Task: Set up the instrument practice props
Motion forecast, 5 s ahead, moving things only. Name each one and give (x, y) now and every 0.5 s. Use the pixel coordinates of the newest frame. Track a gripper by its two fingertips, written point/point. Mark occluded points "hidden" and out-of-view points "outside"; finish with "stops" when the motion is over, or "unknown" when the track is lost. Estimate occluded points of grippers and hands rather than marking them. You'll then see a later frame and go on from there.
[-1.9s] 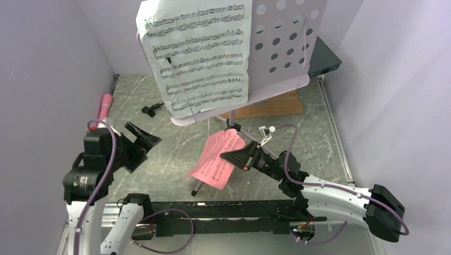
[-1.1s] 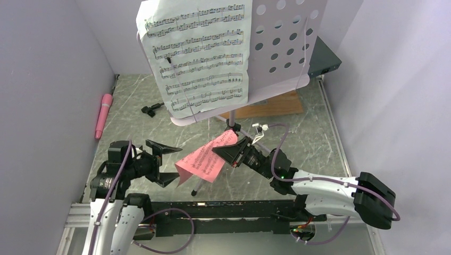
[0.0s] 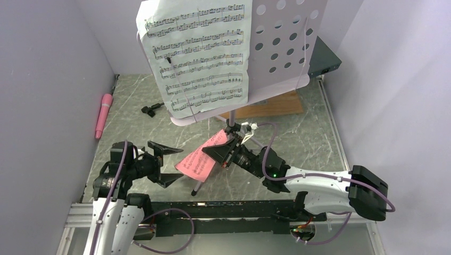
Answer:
pink sheet music page: (203, 156) (202, 156) (201, 155) (192, 157) (180, 160) (190, 151) (200, 141) (209, 131) (208, 110) (206, 77) (205, 54)
robot's left gripper: (182, 174)/(182, 151) (185, 168)/(184, 151) (184, 155)/(184, 150) (171, 142)/(171, 142) (176, 169)/(176, 169) (171, 186)/(171, 186) (182, 140)/(181, 148) (177, 111)/(177, 117) (188, 75)/(188, 75) (188, 44)/(188, 44) (167, 17)/(167, 17)
robot's right gripper: (203, 148)/(203, 148) (205, 156)/(205, 156) (214, 160)/(214, 160) (219, 163)/(227, 163) (221, 172)/(231, 154) (215, 184)/(213, 170) (219, 150)/(219, 149) (229, 134)/(229, 134) (228, 117)/(228, 116) (258, 93)/(271, 84) (275, 80)/(292, 72)

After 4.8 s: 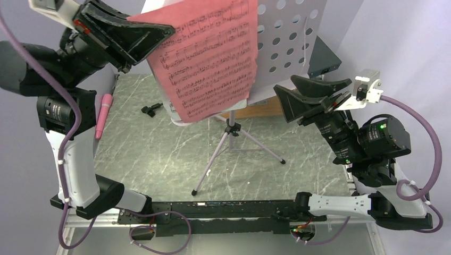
pink sheet music page: (205, 55) (204, 53) (203, 50) (197, 67) (190, 113) (195, 128) (202, 138) (227, 139) (229, 146) (245, 167) (263, 188)
robot's left gripper: (172, 26)/(172, 26) (168, 2)/(168, 2) (167, 3)/(167, 3) (163, 49)/(163, 49) (165, 95)/(165, 95) (175, 109)/(175, 109) (186, 115)/(186, 115) (203, 123)/(185, 150) (189, 109)/(190, 138) (154, 151)/(157, 186) (168, 158)/(185, 162)
robot's right gripper: (274, 85)/(290, 75) (282, 73)/(299, 68) (272, 79)/(293, 70) (267, 129)/(278, 99) (234, 145)/(238, 115) (237, 148)/(242, 120) (225, 145)/(225, 137) (237, 129)/(237, 129) (250, 125)/(250, 124) (271, 151)/(271, 150) (274, 163)/(274, 162)

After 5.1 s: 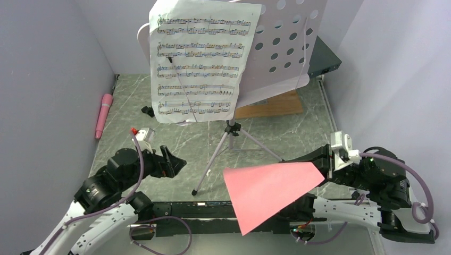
pink sheet music page: (266, 192) (261, 194) (261, 196) (261, 197) (248, 187) (220, 164) (204, 158) (203, 153) (218, 81) (225, 48) (231, 44)
white sheet music page: (201, 61) (201, 61) (198, 52) (181, 45) (178, 44) stops
lilac tripod music stand: (233, 76) (233, 76) (230, 71) (219, 64) stops
robot's left gripper: (169, 159)/(186, 161) (197, 159)/(212, 160) (201, 157)/(217, 158) (184, 156)/(202, 153) (176, 156)/(195, 151) (169, 162)/(181, 167) (179, 162)/(184, 179) (188, 136)/(188, 136) (199, 69)/(199, 69) (207, 35)/(207, 35) (216, 29)/(216, 29)
robot's right gripper: (277, 163)/(277, 163) (274, 167)/(274, 166) (273, 168)/(273, 167) (272, 168)/(272, 167) (262, 163)/(262, 163) (229, 142)/(229, 142) (219, 154)/(219, 154) (222, 147)/(222, 146) (259, 94)/(266, 90) (285, 63)/(294, 62) (272, 51)/(277, 50)

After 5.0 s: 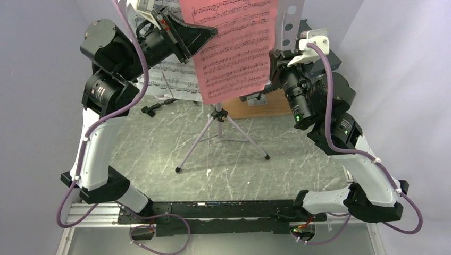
pink sheet music page: (231, 44) (237, 43) (237, 42) (236, 39) (237, 37) (240, 36) (250, 33) (255, 33) (258, 34) stops
robot's left gripper: (216, 29)/(216, 29) (219, 26)/(219, 26) (220, 25)/(220, 25) (218, 23)/(218, 23) (219, 22)/(219, 22) (222, 21)/(222, 21) (233, 17)/(233, 17) (245, 19)/(245, 19) (233, 16)/(248, 34) (170, 48)/(188, 71) (127, 94)/(151, 98)
robot's right gripper: (272, 51)/(277, 50) (281, 48)/(281, 48) (285, 48)/(298, 47) (280, 44)/(291, 43) (281, 41)/(284, 41) (280, 44)/(281, 44) (280, 45)/(281, 45) (280, 46)/(280, 46) (281, 52)/(291, 49) (269, 68)/(286, 59) (223, 77)/(232, 68)

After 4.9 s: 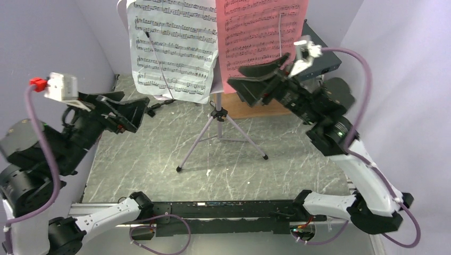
white sheet music page: (174, 46) (174, 46) (174, 46) (173, 45) (168, 42) (163, 40) (168, 40) stops
robot's left gripper: (125, 91)/(149, 96) (133, 106)/(150, 107) (155, 85)/(166, 85) (167, 70)/(172, 69) (169, 69)/(169, 69) (176, 69)/(176, 69) (172, 69)/(182, 70) (154, 93)/(173, 98) (171, 160)/(189, 160) (161, 155)/(178, 143) (163, 126)/(162, 108)
robot's right gripper: (230, 78)/(240, 67) (207, 76)/(215, 73) (206, 73)/(210, 71) (205, 70)/(206, 70) (204, 63)/(204, 63) (203, 60)/(203, 60) (208, 60)/(210, 59) (208, 87)/(221, 74) (228, 167)/(232, 145) (228, 175)/(236, 158) (232, 175)/(241, 158)

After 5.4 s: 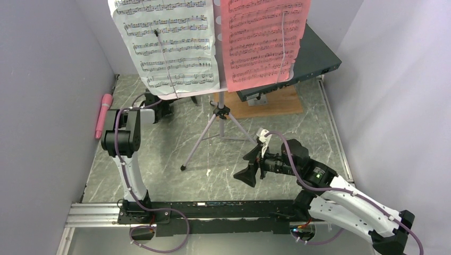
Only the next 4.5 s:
black round-base microphone stand: (171, 101) (162, 105) (132, 131) (162, 148) (190, 162) (208, 166) (212, 168) (213, 171) (206, 174) (204, 175)
robot's left gripper: (172, 106)/(167, 91) (153, 105)/(153, 102) (107, 126)/(108, 121) (173, 148)/(176, 153) (199, 149)/(199, 154) (217, 158)/(216, 163) (222, 160)/(222, 164) (221, 150)/(224, 171) (200, 159)/(199, 185) (162, 136)/(182, 147)
robot's right gripper: (234, 175)/(243, 158) (238, 172)/(248, 156) (238, 170)/(250, 154) (239, 168)/(251, 154) (237, 163)/(251, 151) (238, 161)/(251, 150) (242, 162)/(255, 150) (246, 162)/(259, 151) stops

